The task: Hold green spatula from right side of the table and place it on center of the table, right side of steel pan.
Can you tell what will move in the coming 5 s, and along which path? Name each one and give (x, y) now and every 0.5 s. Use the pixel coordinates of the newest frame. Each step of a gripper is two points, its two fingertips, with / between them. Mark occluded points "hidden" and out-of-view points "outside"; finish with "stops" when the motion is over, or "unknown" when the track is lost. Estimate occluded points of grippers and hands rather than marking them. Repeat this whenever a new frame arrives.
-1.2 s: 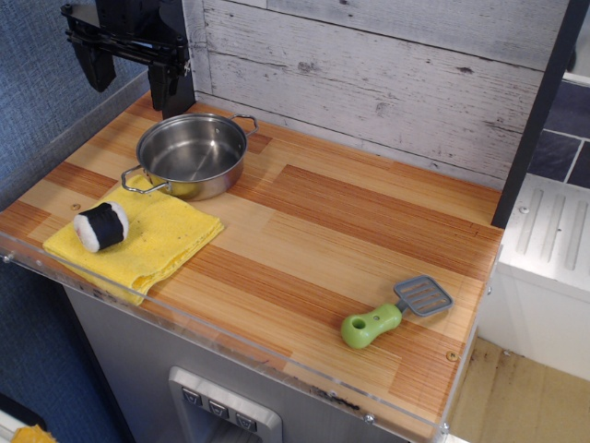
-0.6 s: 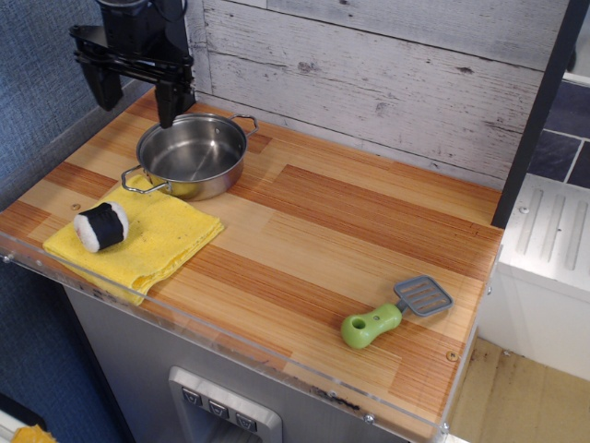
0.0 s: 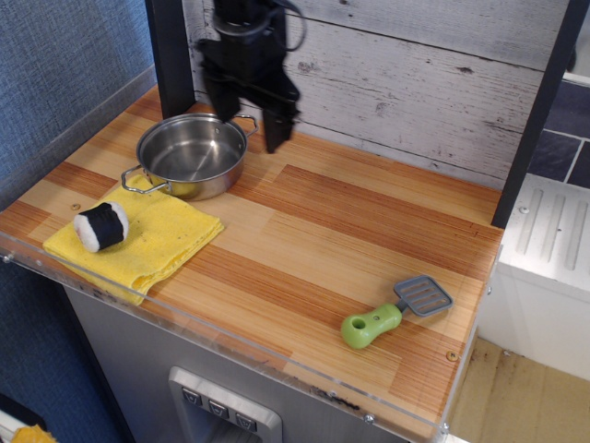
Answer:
green-handled spatula: (396, 311) (396, 311) (395, 313) (387, 314) (365, 309) (348, 310) (339, 280) (339, 205) (350, 164) (352, 170) (350, 183)
black robot gripper: (227, 121)/(272, 152) (309, 154)/(347, 197) (359, 216)/(389, 266) (373, 271)/(398, 326) (362, 297)/(381, 346) (355, 307)/(365, 333) (349, 283)/(354, 295) (347, 207)/(352, 218) (356, 169)/(360, 181) (361, 175)/(362, 187) (363, 184)/(362, 203)

